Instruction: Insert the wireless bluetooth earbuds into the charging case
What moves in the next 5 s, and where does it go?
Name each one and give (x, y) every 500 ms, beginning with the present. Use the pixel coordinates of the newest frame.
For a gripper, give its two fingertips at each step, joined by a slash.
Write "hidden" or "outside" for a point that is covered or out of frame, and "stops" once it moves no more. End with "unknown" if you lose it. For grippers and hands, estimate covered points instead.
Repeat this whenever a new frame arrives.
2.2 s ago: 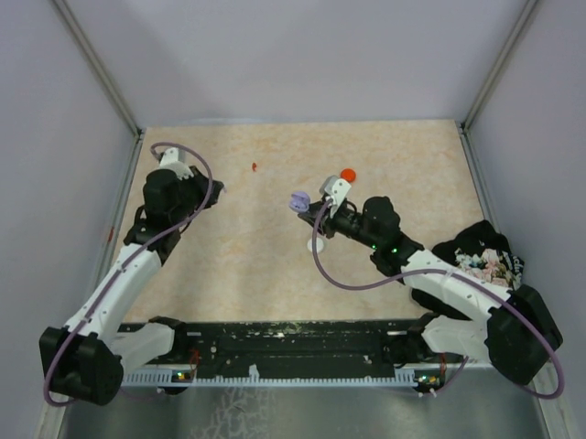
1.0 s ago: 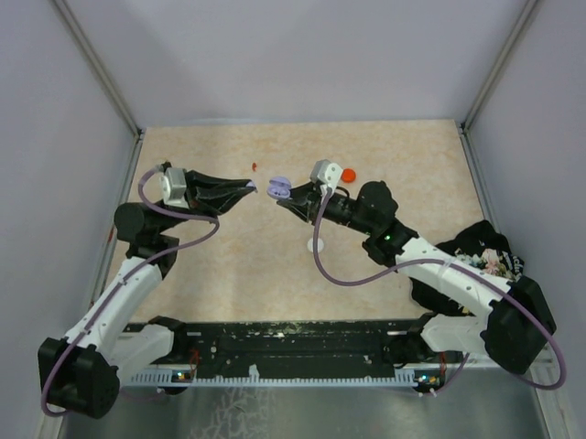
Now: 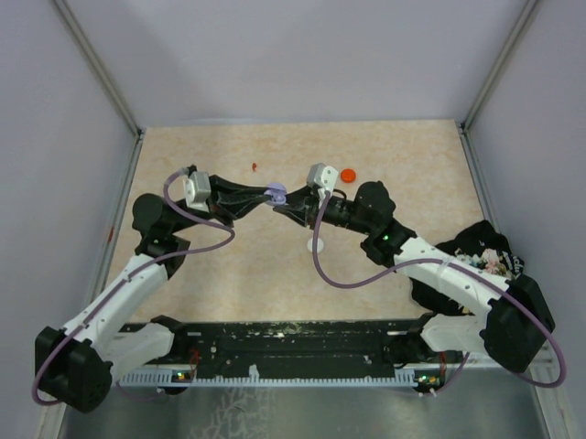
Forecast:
purple charging case: (276, 194) (276, 194) (276, 194) (275, 194) (274, 195) (273, 196) (270, 199) (267, 201) (271, 208) (281, 214) (325, 227)
robot's left gripper: (269, 191)/(270, 193) (268, 190)/(269, 193) (269, 192)/(269, 194) (264, 181)/(268, 195) (263, 172)/(270, 193) (260, 191)/(264, 211) (265, 195)/(265, 216) (265, 198)/(263, 218) (264, 196)/(263, 218) (250, 187)/(259, 206) (220, 198)/(242, 204)
robot's right gripper: (274, 204)/(276, 199) (274, 204)/(276, 199) (274, 204)/(276, 199) (274, 204)/(276, 199) (274, 205)/(276, 200) (273, 206)/(275, 201) (271, 210)/(272, 204) (267, 211)/(268, 205) (266, 218)/(267, 212) (279, 219)/(281, 214) (325, 236)/(329, 234)

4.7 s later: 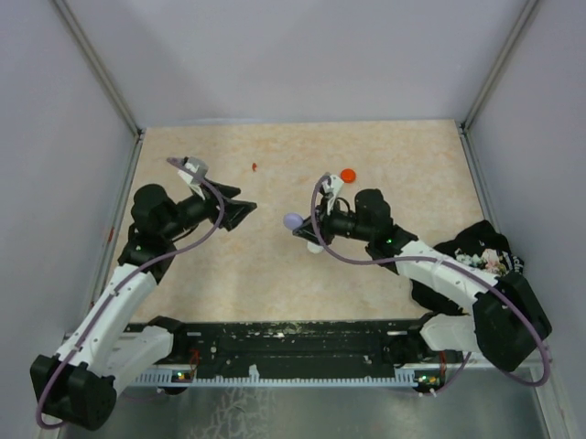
purple charging case: (293, 221) (328, 231) (326, 242) (327, 247) stops
robot's left gripper: (240, 190)/(255, 203) (210, 203)/(237, 208) (201, 208)/(231, 211) (202, 207)/(231, 210) (204, 208)/(233, 211) (206, 210)/(234, 214) (207, 213)/(235, 216) (207, 214)/(236, 218) (208, 214)/(236, 218) (208, 214)/(236, 218) (213, 208)/(241, 211)
robot's right gripper: (295, 229)/(297, 225) (336, 243)/(339, 242) (332, 257)/(335, 258) (325, 255)/(335, 257) (330, 215)/(347, 213) (344, 175)/(362, 174) (341, 161)/(356, 159) (335, 175)/(348, 174) (332, 185)/(346, 181) (335, 188)/(347, 183) (336, 196)/(348, 191)

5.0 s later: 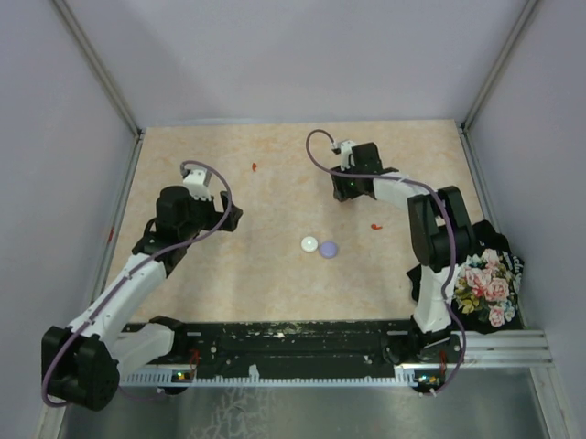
orange charging case: hidden (315, 194) (285, 203) (271, 203) (270, 205) (272, 206) (267, 202) (271, 208) (275, 213) stops
robot's left gripper: (214, 208)/(241, 211) (230, 200)/(253, 203) (246, 201)/(263, 204) (257, 200)/(268, 200) (266, 202)/(270, 202) (268, 203)/(269, 203) (263, 195)/(264, 197) (266, 205)/(266, 207) (273, 210)/(273, 212) (272, 210)/(272, 213) (271, 199)/(273, 221)
robot's right gripper: (336, 196)/(347, 191) (309, 197)/(321, 189) (280, 210)/(291, 197) (265, 211)/(276, 197) (263, 212)/(273, 198) (265, 214)/(275, 198) (279, 212)/(288, 191) (276, 226)/(279, 205) (272, 226)/(272, 215) stops

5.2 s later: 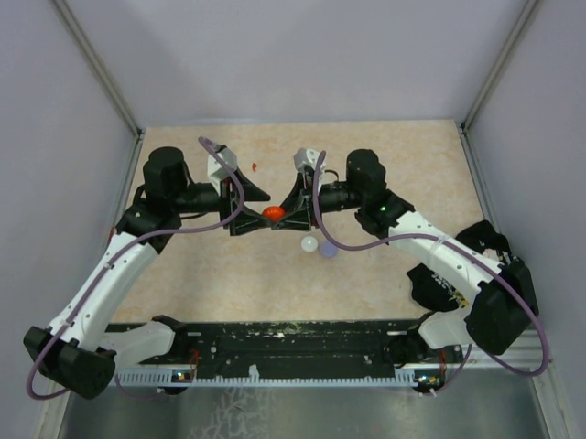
orange charging case: (273, 215) (274, 215) (275, 217) (282, 214) (294, 211) (307, 208) (306, 209) (306, 208) (308, 211) (310, 220) (313, 228)
orange earbud: (255, 166) (255, 166) (255, 166) (255, 166) hidden hidden hidden hidden hidden (252, 240) (253, 256)
robot's left gripper: (271, 199)/(273, 222) (269, 195)/(275, 215) (267, 190)/(274, 208) (265, 186)/(273, 203) (246, 174)/(265, 180) (244, 166)/(261, 166) (247, 165)/(259, 165) (254, 166)/(256, 166) (251, 193)/(253, 193) (254, 239)/(257, 240) (248, 248)/(256, 249)
robot's right gripper: (271, 224)/(270, 218) (272, 225)/(271, 218) (274, 228)/(274, 221) (279, 227)/(279, 221) (299, 217)/(302, 211) (304, 217)/(308, 211) (305, 218)/(309, 212) (305, 216)/(309, 211) (306, 219)/(310, 214) (309, 228)/(312, 222) (313, 240)/(317, 235)

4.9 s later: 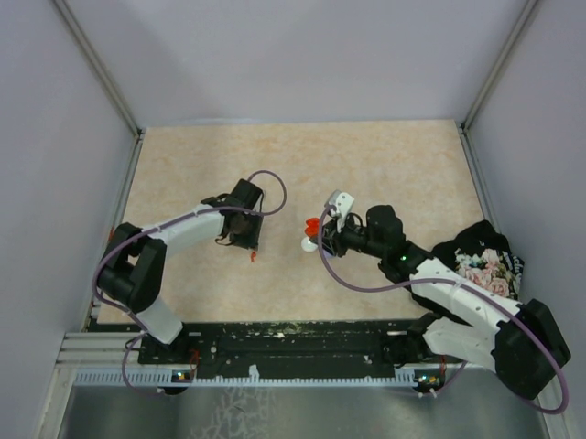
orange charging case: (313, 227) (314, 230) (314, 230) (314, 230) (312, 223) (306, 207) (299, 193) (298, 188) stops
orange earbud: (253, 256) (253, 256) (253, 256) (254, 247) (256, 235) hidden (279, 190) (290, 188) (294, 187) stops
robot's left gripper: (249, 247)/(256, 248) (249, 247)/(257, 248) (251, 254)/(256, 255) (252, 253)/(255, 254) (261, 214)/(263, 215) (267, 194)/(269, 195) (279, 186)/(280, 187) (287, 179)/(289, 180) (295, 183)/(297, 184) stops
robot's right gripper: (312, 236)/(315, 231) (314, 240)/(317, 235) (313, 240)/(317, 235) (313, 240)/(317, 235) (310, 235)/(314, 229) (304, 216)/(308, 210) (293, 200)/(298, 194) (291, 194)/(296, 188) stops

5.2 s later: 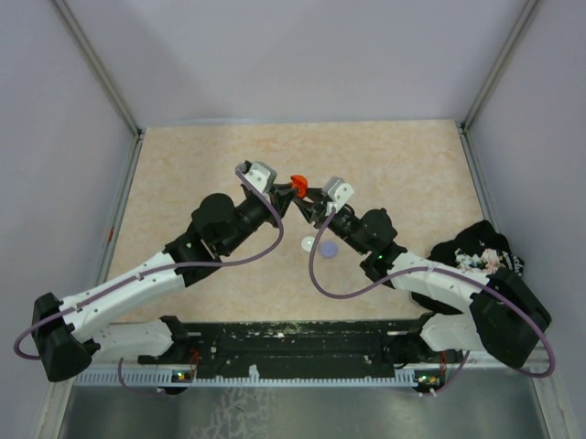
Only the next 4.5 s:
robot's left gripper: (295, 187)/(297, 188) (295, 190)/(297, 191) (291, 192)/(301, 199) (288, 187)/(307, 196) (281, 193)/(303, 197) (283, 190)/(299, 195) (288, 192)/(302, 198) (293, 198)/(302, 202) (297, 197)/(307, 201) (288, 190)/(301, 196)

